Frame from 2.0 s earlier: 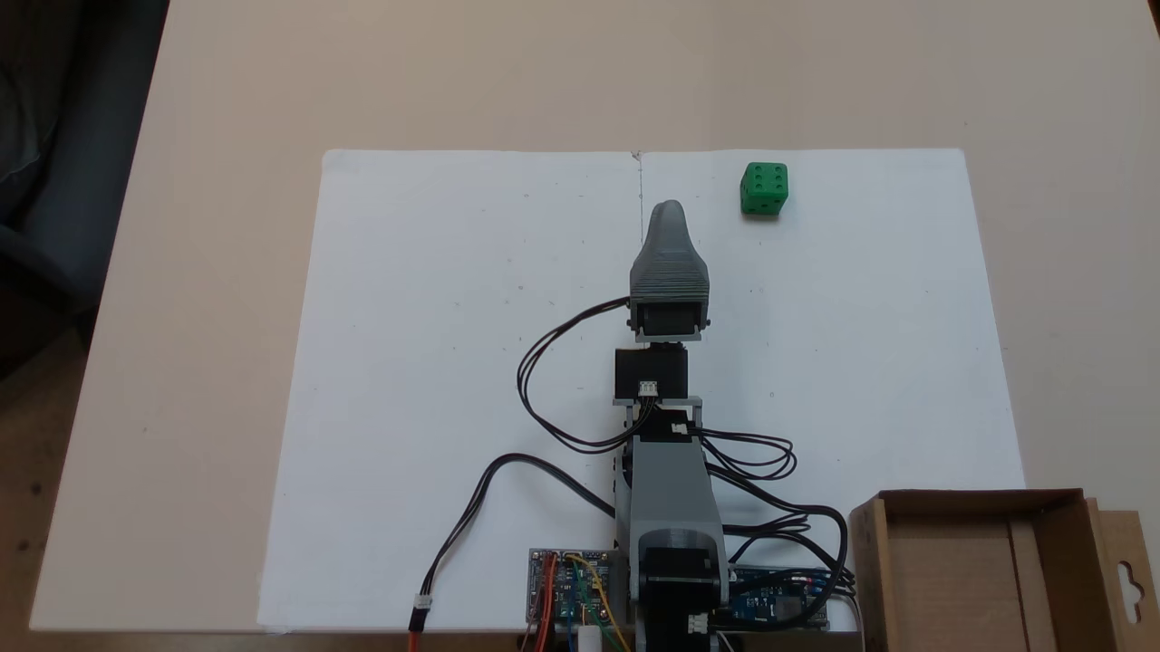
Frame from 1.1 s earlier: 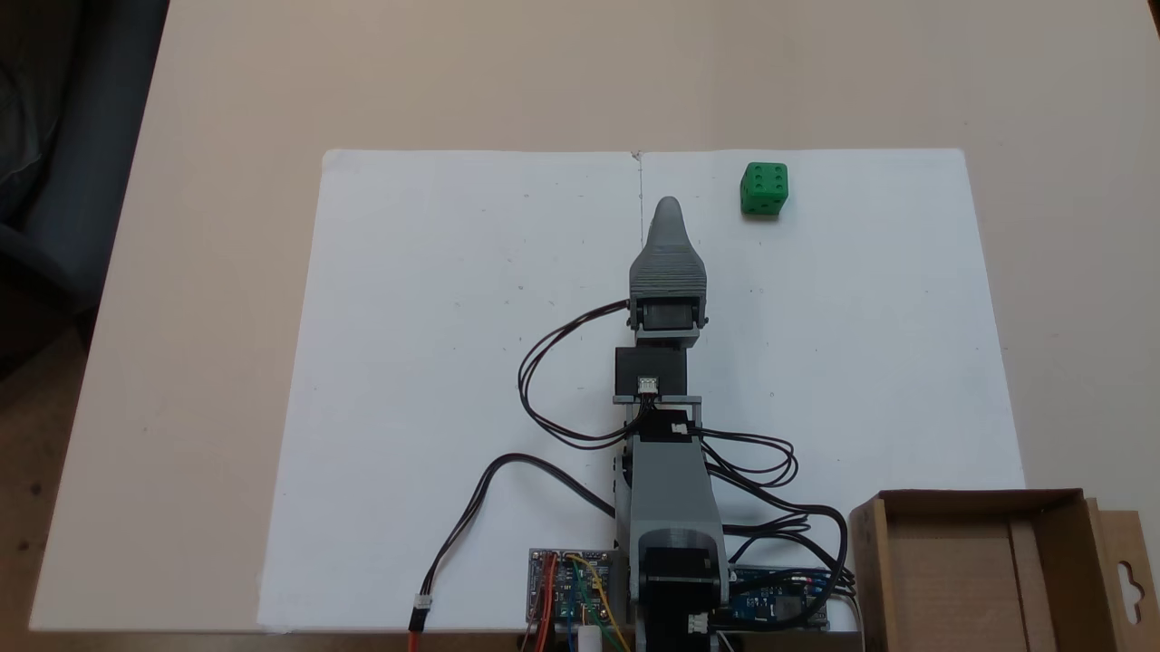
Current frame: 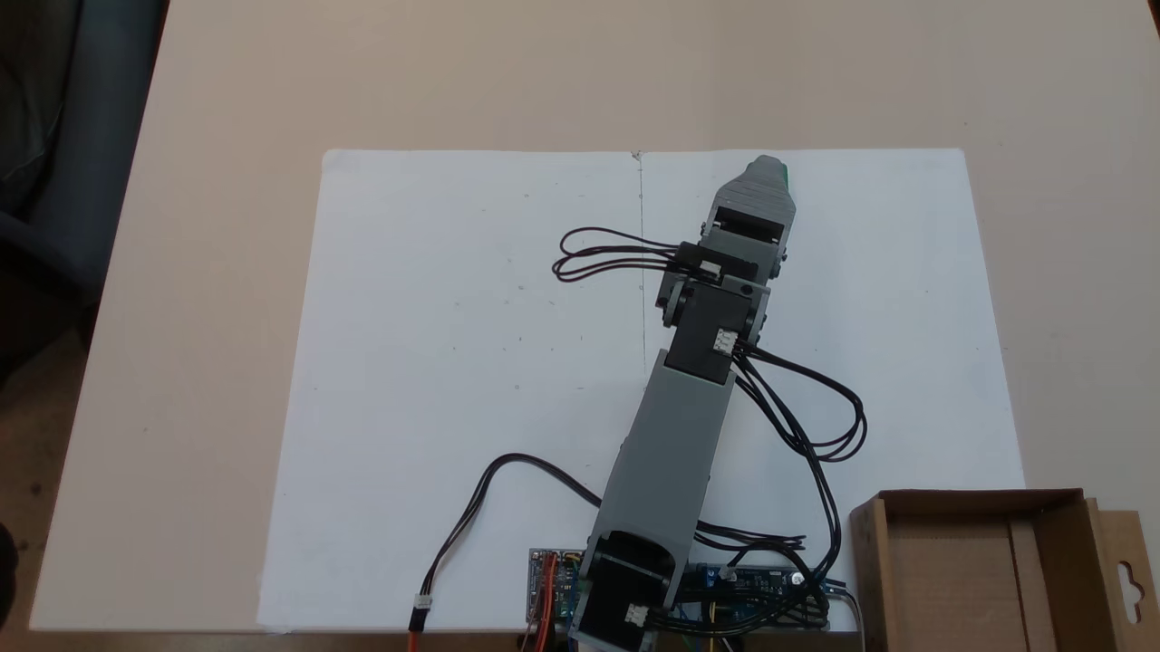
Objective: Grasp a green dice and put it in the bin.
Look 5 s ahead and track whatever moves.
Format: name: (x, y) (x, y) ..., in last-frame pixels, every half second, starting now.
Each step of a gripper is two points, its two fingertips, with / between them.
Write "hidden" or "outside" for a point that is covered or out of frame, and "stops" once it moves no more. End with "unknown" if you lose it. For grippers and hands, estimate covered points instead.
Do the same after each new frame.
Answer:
gripper: (771, 117)/(750, 182) (777, 105)/(756, 184) (803, 85)/(785, 164) (813, 53)/(809, 132) (826, 43)/(826, 121) (801, 47)/(804, 121) (797, 19)/(802, 102) (783, 25)/(790, 102) (770, 64)/(771, 130) (772, 74)/(770, 137) (776, 81)/(772, 143)

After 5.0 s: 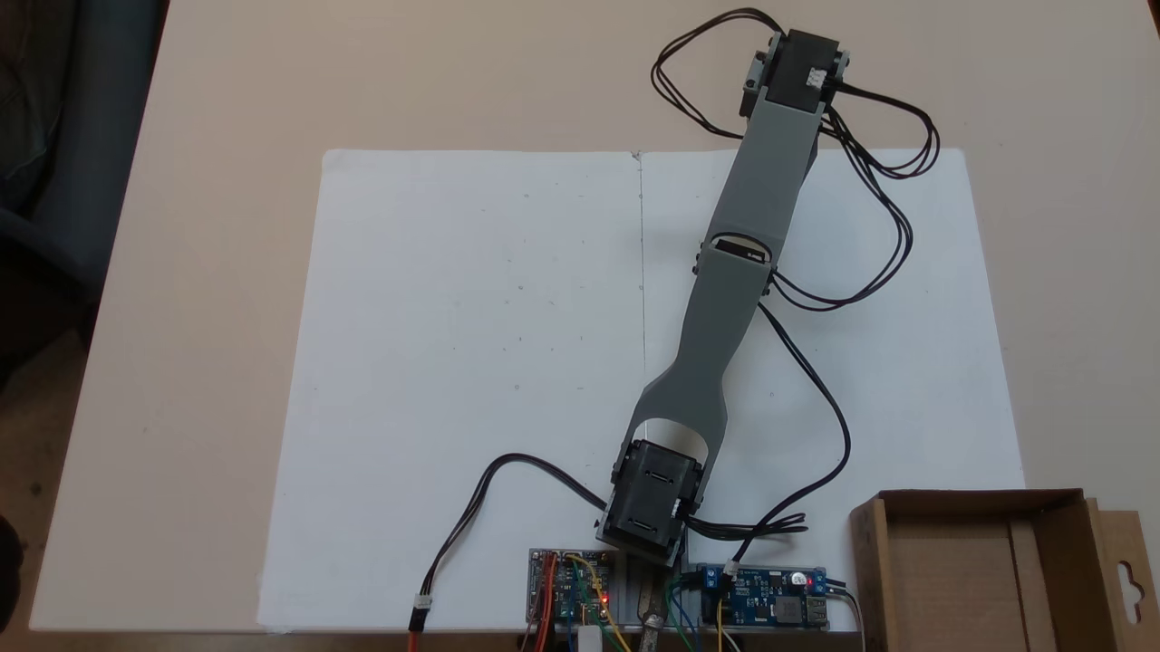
gripper: (776, 81)/(772, 143) (788, 89)/(782, 150) (786, 91)/(783, 152) (780, 93)/(783, 153) (778, 98)/(781, 157) (779, 96)/(782, 154) (775, 93)/(779, 152) (769, 105)/(773, 160) (773, 115)/(776, 169) stops

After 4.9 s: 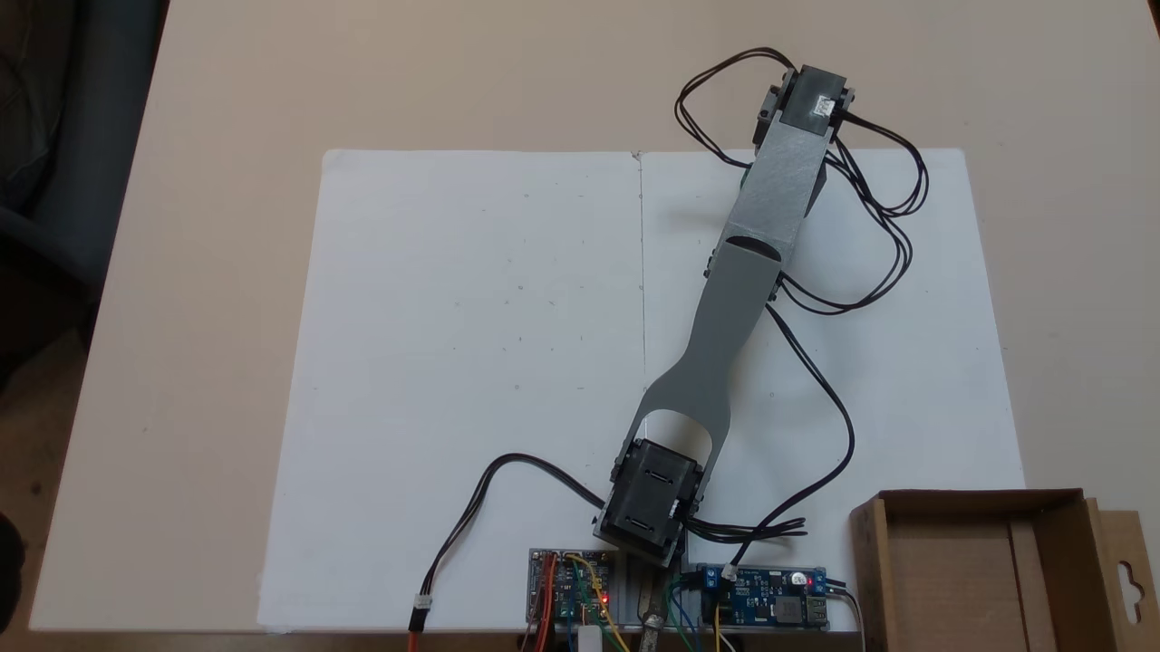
green dice: (763, 188) (763, 188) hidden hidden hidden hidden hidden hidden hidden (1011, 613) (1013, 610)
gripper: (780, 119)/(782, 171) (776, 117)/(778, 170) (774, 130)/(775, 170) (780, 143)/(779, 170) (825, 71)/(816, 104) (949, 135)/(927, 168) (1145, 359)/(1100, 376) (1122, 544)/(1075, 549) (1128, 578)/(1050, 582) outside/(1123, 457) (1056, 10)/(1011, 86)

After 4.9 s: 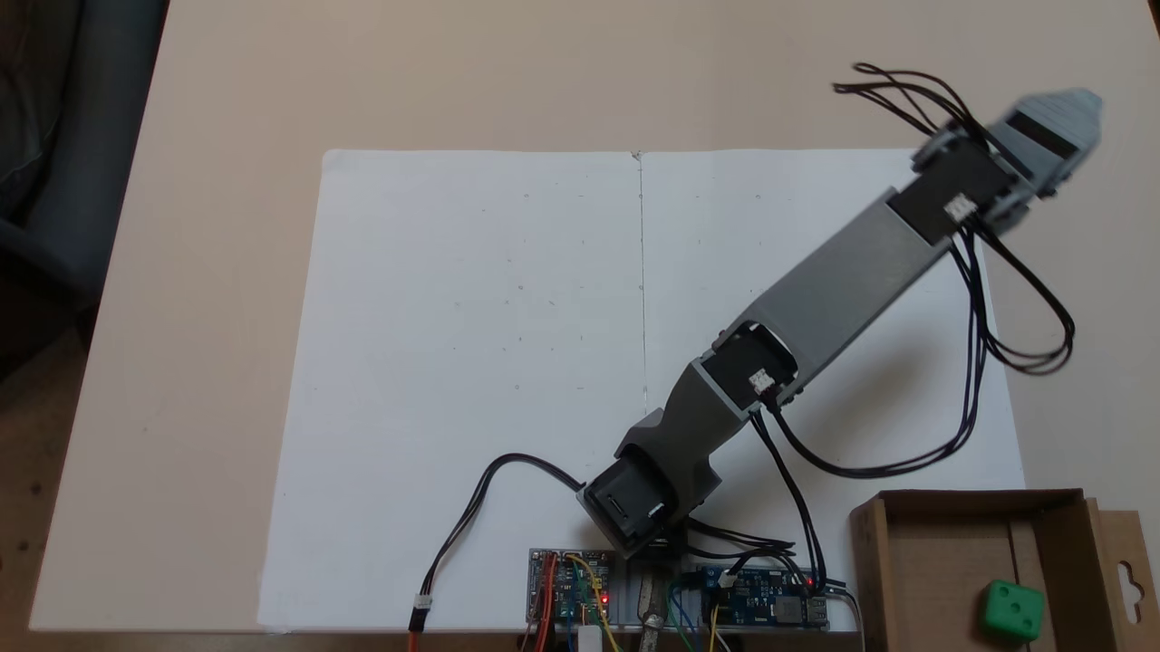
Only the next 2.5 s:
gripper: (1126, 64)/(1071, 134) outside/(711, 24) outside/(674, 46) (681, 24)/(685, 75) (673, 104)/(678, 135) (662, 182)/(667, 199)

